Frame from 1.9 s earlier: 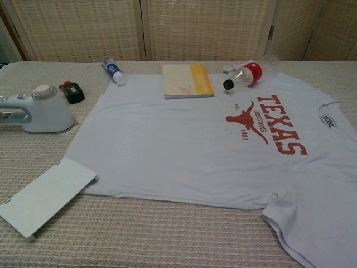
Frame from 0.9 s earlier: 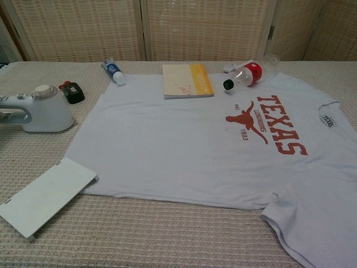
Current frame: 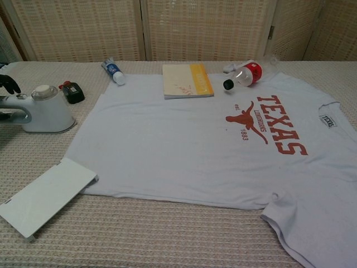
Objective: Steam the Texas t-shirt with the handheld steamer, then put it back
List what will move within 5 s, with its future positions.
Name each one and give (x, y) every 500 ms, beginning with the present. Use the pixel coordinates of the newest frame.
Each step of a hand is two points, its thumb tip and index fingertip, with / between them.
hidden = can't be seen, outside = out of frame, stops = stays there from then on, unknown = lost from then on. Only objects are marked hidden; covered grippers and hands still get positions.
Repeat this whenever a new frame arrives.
white handheld steamer: (40, 111) (40, 111) (42, 104) (49, 87) (98, 96) (150, 114) (156, 128) (122, 109) (85, 94) (132, 106) (145, 128)
left robot hand: (10, 116)/(20, 93) (22, 117)/(26, 96) (28, 109)/(32, 89) (34, 95)/(37, 71) (84, 100)/(91, 76) (137, 114)/(146, 90) (144, 125)/(153, 104) (110, 110)/(115, 91) (73, 97)/(76, 78) (119, 109)/(125, 87) (132, 128)/(138, 106)
right robot hand: outside outside outside (356, 146)/(313, 120) (342, 163)/(298, 141) (327, 180)/(283, 163) (327, 185)/(284, 167) (326, 185)/(283, 167) (322, 185)/(279, 167) (326, 185)/(282, 167) (327, 185)/(283, 167)

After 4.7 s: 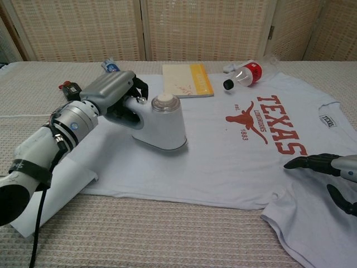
white handheld steamer: (152, 121) (141, 133) (82, 117) (91, 108) (151, 135) (146, 135) (98, 122) (54, 96) (44, 107) (44, 111) (44, 111)
left robot hand: (139, 121)/(146, 100) (127, 133)/(133, 111) (69, 119)/(80, 98) (77, 113)/(79, 90) (138, 134)/(142, 113) (132, 133)/(138, 112) (85, 121)/(94, 103) (39, 101)/(42, 80) (31, 111)/(36, 91) (31, 114)/(34, 74) (14, 123)/(17, 73)
right robot hand: (328, 185)/(284, 167) (326, 185)/(282, 167) (323, 182)/(279, 164) (326, 181)/(281, 162) (332, 182)/(287, 162) (333, 183)/(288, 164) (329, 184)/(285, 165) (334, 173)/(288, 153) (348, 156)/(300, 136) (356, 148)/(309, 124) (356, 140)/(320, 114)

